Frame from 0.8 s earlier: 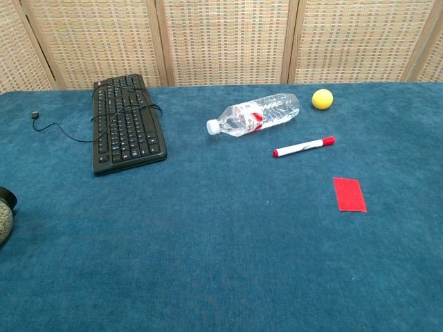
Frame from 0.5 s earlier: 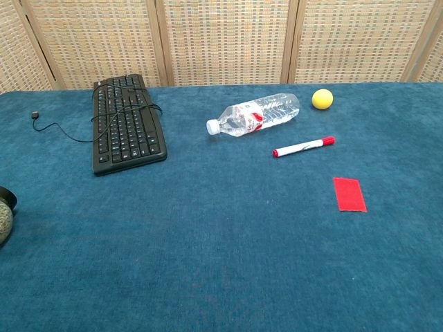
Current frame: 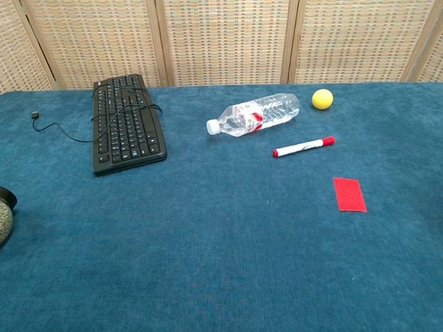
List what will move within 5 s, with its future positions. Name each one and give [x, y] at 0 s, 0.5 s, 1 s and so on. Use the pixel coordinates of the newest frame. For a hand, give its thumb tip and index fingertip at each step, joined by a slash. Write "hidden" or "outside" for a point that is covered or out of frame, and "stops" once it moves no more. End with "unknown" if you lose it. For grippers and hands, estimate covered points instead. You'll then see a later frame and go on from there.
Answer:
right robot hand: outside [381, 188]/[345, 145] [369, 201]/[335, 161] [356, 212]/[326, 174] [352, 213]/[324, 177] [355, 193]/[327, 157] [357, 192]/[329, 156] [359, 206]/[330, 169] [358, 208]/[331, 173] [356, 200]/[334, 174] [355, 194]/[345, 184]

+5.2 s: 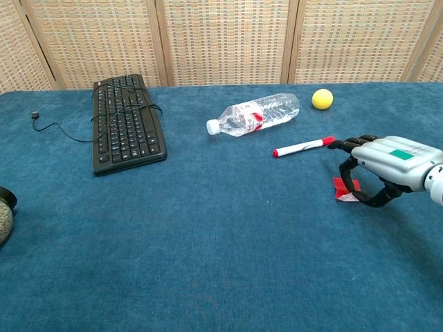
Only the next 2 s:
red piece of tape: [347, 190] [347, 190] [342, 169] [320, 132] [267, 173]
right robot hand: [354, 193]/[352, 190] [352, 192]/[350, 189] [344, 154]/[341, 151] [325, 113]/[323, 111] [271, 147]/[267, 145]

